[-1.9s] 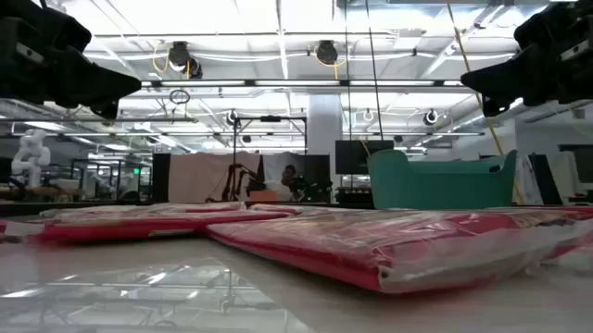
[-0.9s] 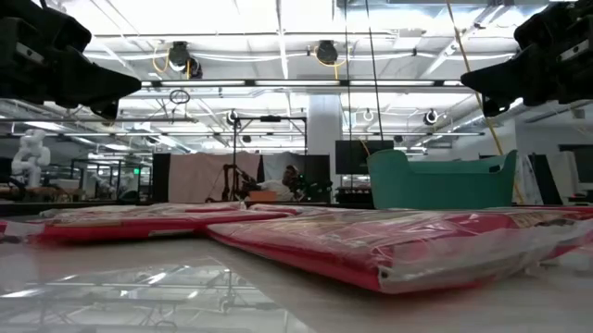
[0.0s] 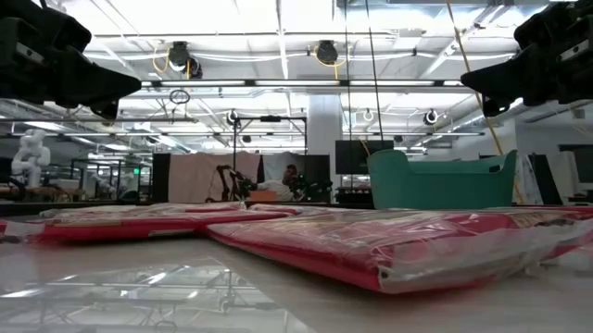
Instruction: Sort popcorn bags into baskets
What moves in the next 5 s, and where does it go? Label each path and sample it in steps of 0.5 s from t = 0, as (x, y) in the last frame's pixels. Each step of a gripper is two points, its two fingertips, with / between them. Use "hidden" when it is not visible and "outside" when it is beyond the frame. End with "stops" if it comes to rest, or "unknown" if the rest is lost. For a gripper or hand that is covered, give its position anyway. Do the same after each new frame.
robot's left gripper: (140, 88)/(137, 86) (140, 88)/(137, 86) (140, 88)/(137, 86) (140, 87)/(137, 86) (140, 86)/(138, 84) (146, 53)/(144, 49) (151, 70)/(151, 68) (154, 144)/(155, 143) (136, 177)/(147, 181) (131, 186)/(146, 192) (131, 197)/(141, 204)
robot's right gripper: (469, 89)/(469, 89) (469, 89)/(469, 89) (469, 89)/(469, 89) (469, 89)/(469, 89) (469, 89)/(469, 89) (469, 89)/(469, 89) (467, 89)/(467, 89) (471, 95)/(471, 95) (458, 105)/(458, 105) (446, 99)/(442, 107) (434, 97)/(427, 113)

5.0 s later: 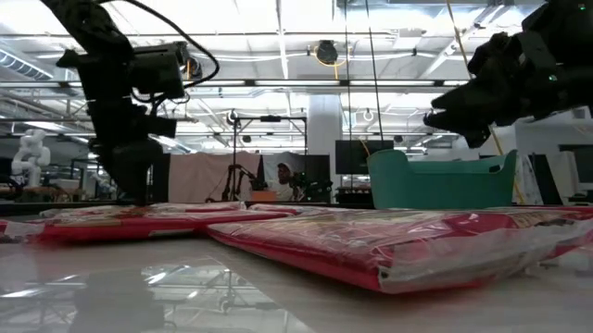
red popcorn bag: (200, 207) (200, 207) (208, 204) (221, 196) (244, 177) (235, 148) (238, 121) (248, 117) (261, 119) (274, 121) (291, 125)
robot's left gripper: (131, 197)/(141, 204) (133, 215)/(144, 222) (149, 223)/(150, 224) (179, 186)/(179, 187) (211, 143)/(211, 143) (231, 95)/(231, 95) (239, 59)/(239, 59) (236, 41)/(236, 41) (232, 38)/(232, 38) (224, 79)/(227, 77) (237, 31)/(249, 20)
robot's right gripper: (434, 97)/(427, 113) (425, 91)/(417, 107) (420, 89)/(412, 104) (382, 70)/(385, 83) (323, 102)/(328, 117) (321, 123)/(325, 136) (304, 123)/(309, 137) (255, 125)/(263, 144) (255, 127)/(254, 130) (295, 144)/(295, 144) (319, 137)/(319, 137)

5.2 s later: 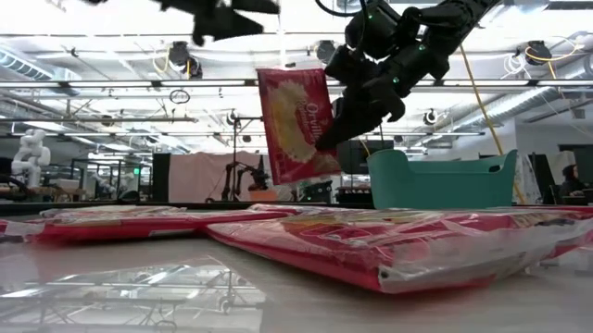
red popcorn bag: (298, 127) (305, 141) (302, 140) (259, 68) (265, 50) (277, 48) (289, 46) (303, 43) (326, 35) (349, 28) (361, 47)
robot's left gripper: (271, 33)/(286, 15) (291, 110)/(306, 101) (298, 100)/(298, 100) (246, 29)/(246, 29) (247, 17)/(247, 15) (249, 26)/(249, 24) (270, 34)/(271, 32) (276, 23)/(277, 22) outside (319, 7)/(321, 4) (282, 12)/outside
robot's right gripper: (324, 143)/(323, 143) (331, 152)/(330, 152) (328, 150)/(327, 149) (339, 142)/(338, 140) (336, 131)/(335, 131) (361, 86)/(362, 85) (384, 57)/(386, 58) (381, 48)/(383, 52) (360, 30)/(361, 39) (373, 32)/(373, 33) (392, 63)/(392, 63)

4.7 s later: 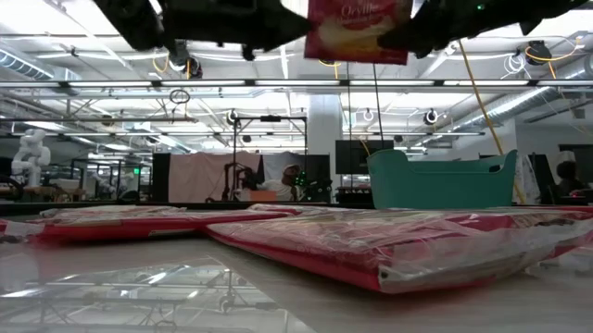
red popcorn bag: (359, 25) (362, 61) (362, 58) (361, 66) (363, 63) (379, 69) (400, 92) (418, 115) (421, 162) hidden hidden
robot's left gripper: (307, 30)/(312, 24) (299, 14)/(304, 1) (337, 46)/(342, 39) (336, 46)/(337, 45) (333, 46)/(333, 45) (360, 52)/(360, 52) (393, 58)/(394, 58) (399, 100)/(400, 100) (401, 117)/(403, 116) (402, 126)/(404, 126) (370, 97)/(372, 96)
robot's right gripper: (384, 38)/(384, 39) (391, 66)/(391, 67) (390, 65)/(390, 66) (388, 71)/(388, 71) (412, 43)/(419, 48) (417, 38)/(418, 47) (424, 82)/(424, 87) (436, 97)/(434, 100) stops

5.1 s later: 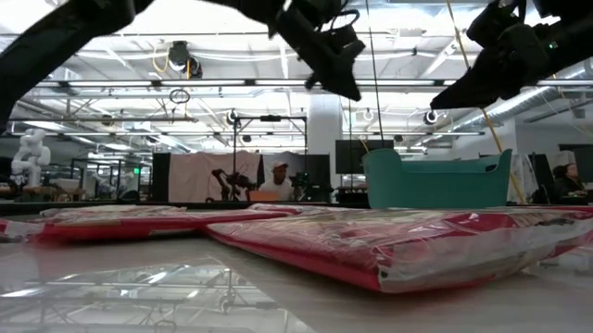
red popcorn bag: (302, 210) (302, 210) (302, 210) (302, 210) (302, 210) (303, 208) (306, 197) (309, 187) stops
robot's left gripper: (356, 101)/(358, 100) (342, 126)/(345, 126) (309, 131)/(312, 130) (276, 169)/(285, 167) (262, 180)/(273, 186) (267, 207)/(277, 219) (270, 220)/(271, 221) (278, 160)/(278, 160) (277, 158)/(277, 158) (278, 157)/(278, 157) (281, 154)/(282, 154)
robot's right gripper: (438, 97)/(436, 100) (434, 111)/(431, 115) (429, 112)/(427, 116) (399, 113)/(398, 117) (387, 119)/(386, 122) (385, 118)/(384, 122) (384, 119)/(383, 122) (372, 120)/(373, 118) (335, 136)/(339, 127) (320, 162)/(321, 152) (308, 170)/(308, 167)

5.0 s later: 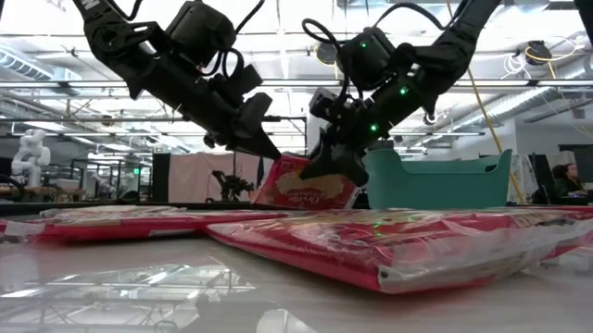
red popcorn bag: (309, 184) (325, 143) (350, 91) (367, 45) (372, 4) hidden hidden hidden hidden (296, 133) (296, 146)
robot's left gripper: (281, 154)/(282, 154) (265, 78)/(273, 73) (263, 55)/(269, 47) (272, 48)/(278, 39) (293, 37)/(302, 30) outside outside outside (287, 41)/(288, 40) (251, 118)/(252, 118) (249, 142)/(249, 142)
robot's right gripper: (308, 170)/(308, 167) (324, 116)/(324, 116) (353, 53)/(353, 54) (370, 9)/(371, 10) outside outside outside outside (364, 25)/(362, 43) (367, 75)/(369, 84) (332, 78)/(334, 83)

